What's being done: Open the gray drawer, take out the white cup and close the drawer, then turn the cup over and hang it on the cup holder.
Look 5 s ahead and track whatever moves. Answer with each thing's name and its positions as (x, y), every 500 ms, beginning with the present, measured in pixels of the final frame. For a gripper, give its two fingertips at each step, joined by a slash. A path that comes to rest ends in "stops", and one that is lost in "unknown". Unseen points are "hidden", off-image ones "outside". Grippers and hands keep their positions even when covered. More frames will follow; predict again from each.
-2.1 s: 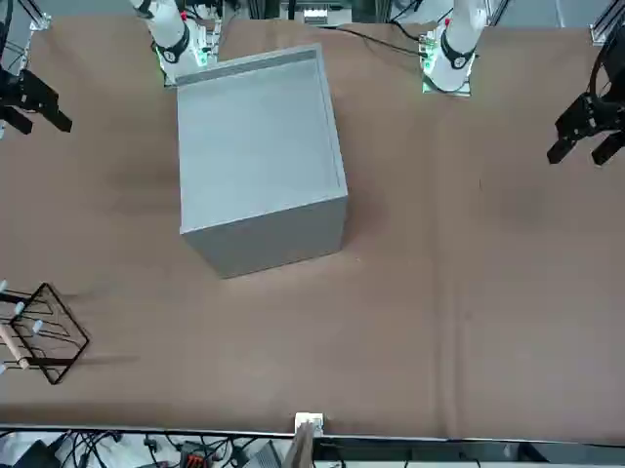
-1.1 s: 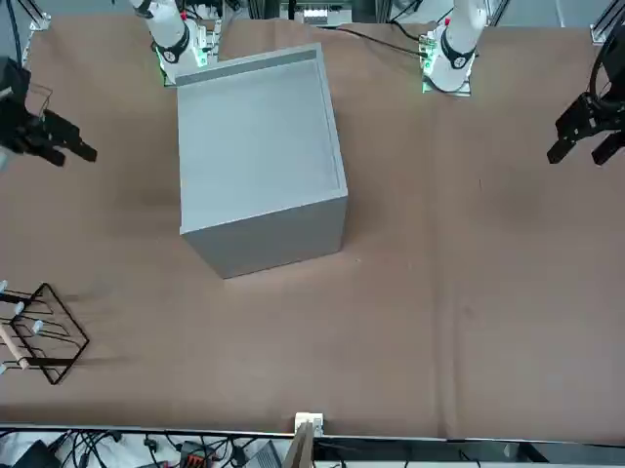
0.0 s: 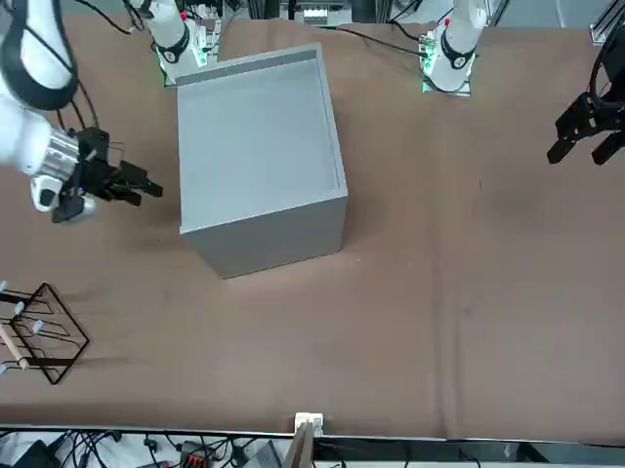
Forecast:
gray drawer with wooden interior: hidden hidden hidden hidden (201, 175) (173, 181) (161, 184) (149, 187) stops
white cup: hidden hidden hidden hidden hidden (175, 172) (162, 175) (150, 179) stops
left gripper: (162, 192)/(140, 201) (182, 189)/(162, 199) (186, 184)/(168, 196) (186, 181)/(168, 195) (167, 182)/(149, 199) (133, 180)/(114, 200) (102, 181)/(77, 197) (70, 181)/(40, 195) (90, 189)/(58, 193) (144, 187)/(117, 186) (164, 180)/(143, 178)

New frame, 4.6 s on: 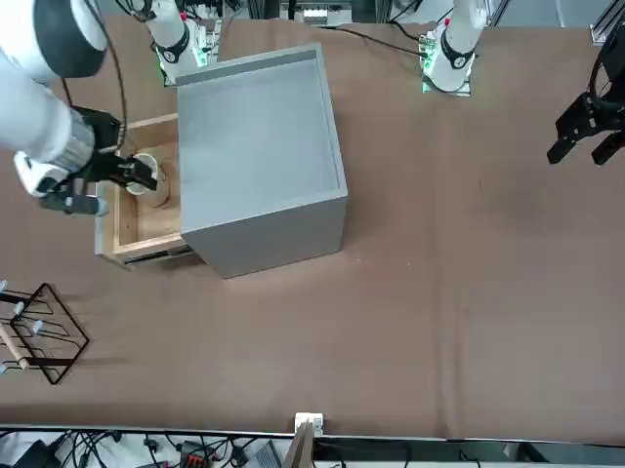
white cup: (146, 179) (146, 179) (146, 179) (146, 179) (145, 180) (144, 181) (124, 169) (85, 143) (61, 139) (64, 168) (68, 196)
left gripper: (156, 185)/(131, 183) (167, 178)/(146, 176) (172, 180)/(152, 179) (173, 181)/(156, 180) (168, 180)/(157, 180) (164, 179)/(158, 179) (146, 166)/(140, 165) (110, 140)/(104, 139) (87, 136)/(81, 136) (88, 161)/(82, 161) (89, 186)/(84, 187)

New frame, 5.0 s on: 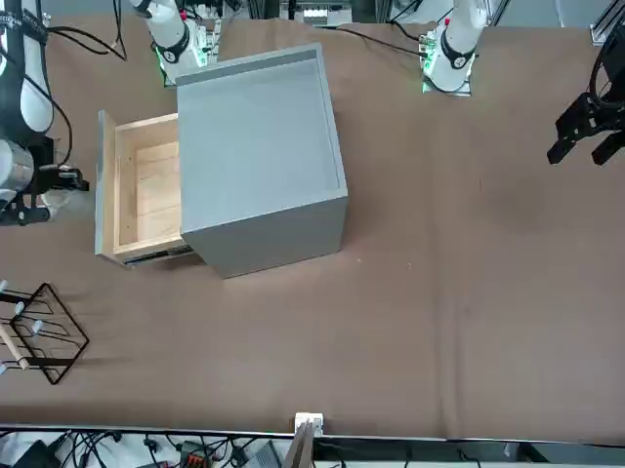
gray drawer with wooden interior: (146, 187) (162, 184) (177, 180) (192, 176) (204, 174) (215, 172) hidden hidden hidden hidden hidden
white cup: (68, 196) (91, 202) (115, 207) (138, 213) (149, 211) (161, 209) (151, 213) (142, 216) (113, 215) (85, 207) (89, 203)
left gripper: (89, 186)/(84, 187) (111, 191)/(106, 193) (133, 197)/(128, 198) (155, 202)/(150, 204) (166, 199)/(162, 201) (178, 197)/(173, 199) (170, 202)/(165, 203) (161, 206)/(156, 207) (134, 208)/(129, 209) (106, 203)/(102, 204) (110, 200)/(105, 201)

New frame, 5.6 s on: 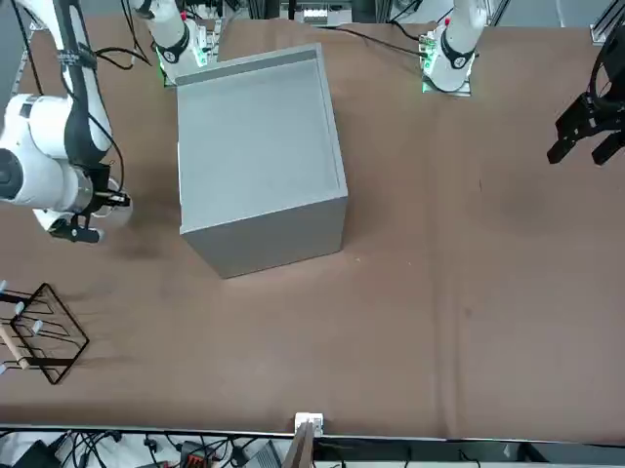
white cup: (111, 204) (116, 207) (120, 211) (122, 217) (130, 224) (134, 227) stops
left gripper: (130, 202)/(125, 203) (132, 201)/(127, 203) (133, 200)/(128, 203) (135, 205)/(130, 208) (142, 210)/(134, 216) (148, 208)/(125, 231) (123, 203)/(98, 230) (83, 199)/(58, 222) (65, 182)/(49, 214) (65, 170)/(52, 202) (77, 173)/(63, 205)

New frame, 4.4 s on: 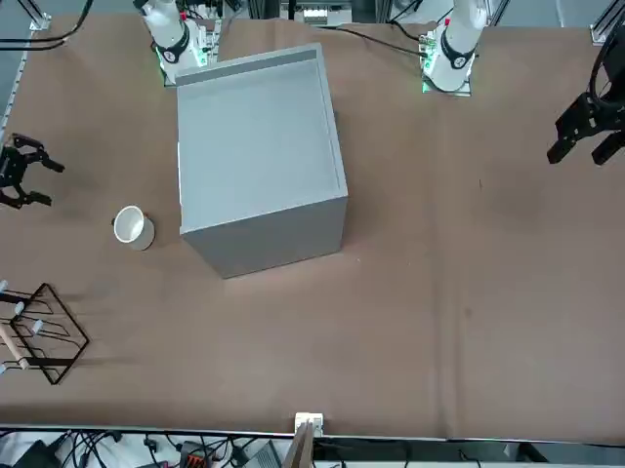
white cup: (134, 227) (134, 227) (134, 227) (134, 227) (134, 227) (134, 227) (134, 227) (134, 227) (134, 228) (134, 228) (110, 228)
left gripper: (63, 170)/(51, 202) (70, 170)/(57, 202) (96, 184)/(81, 214) (111, 194)/(97, 222) (116, 200)/(103, 228) (121, 205)/(109, 232) (125, 210)/(114, 235) (123, 213)/(116, 236) (121, 217)/(116, 232) (119, 222)/(116, 228) (95, 220)/(92, 226)

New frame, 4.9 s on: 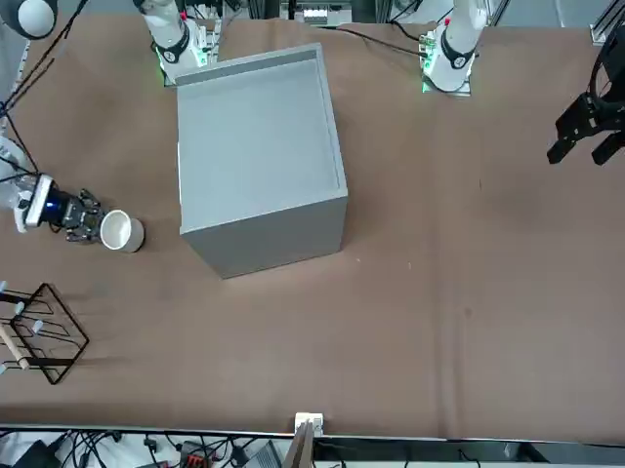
white cup: (122, 231) (75, 218) (36, 209) (21, 207) hidden hidden hidden (3, 301) (12, 303) (14, 302) (18, 301)
left gripper: (106, 224)/(104, 230) (59, 206)/(56, 214) (20, 196)/(18, 206) (4, 195)/(3, 206) outside outside outside (1, 293)/(2, 302) (7, 299)/(12, 307) (10, 299)/(15, 307) (16, 298)/(21, 306)

